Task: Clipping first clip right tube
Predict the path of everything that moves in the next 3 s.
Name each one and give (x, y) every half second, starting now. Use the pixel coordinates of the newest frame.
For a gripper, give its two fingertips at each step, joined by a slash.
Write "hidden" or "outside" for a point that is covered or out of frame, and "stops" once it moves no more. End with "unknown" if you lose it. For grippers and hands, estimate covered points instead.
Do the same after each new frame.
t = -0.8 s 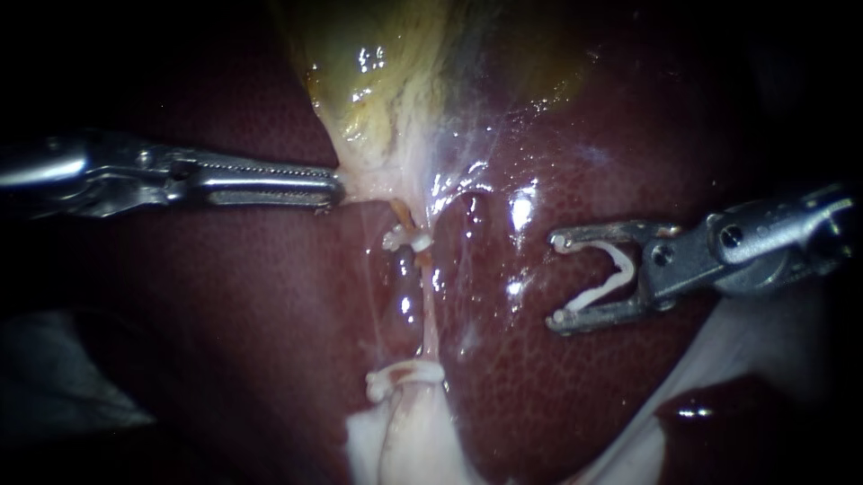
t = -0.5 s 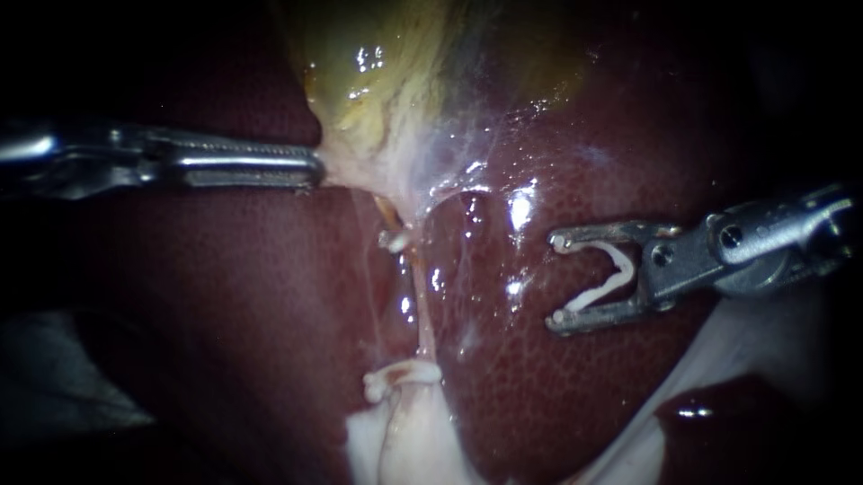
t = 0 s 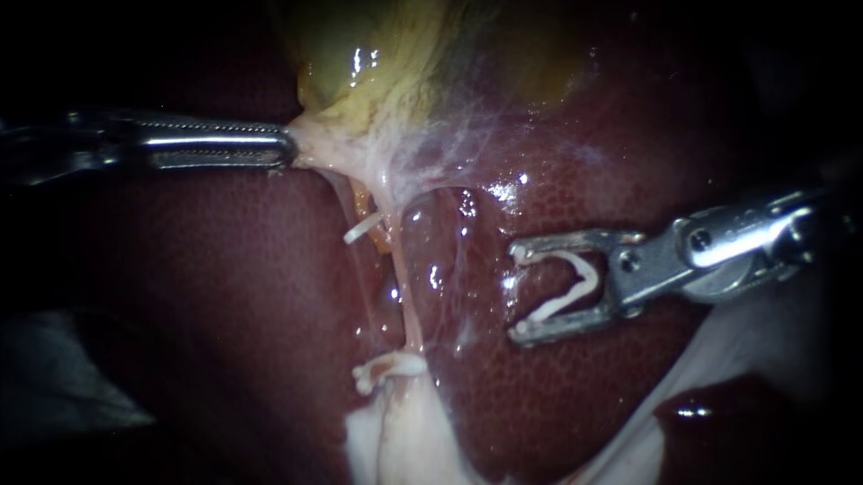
white surgical clip: (558, 288) (506, 307) (455, 326) (419, 345) (409, 358) stops
right gripper: (512, 251)/(512, 335) (463, 274)/(460, 353) (413, 298)/(408, 371) (377, 322)/(375, 389) (364, 342)/(368, 400) (357, 352)/(360, 390) (356, 357)/(357, 379)

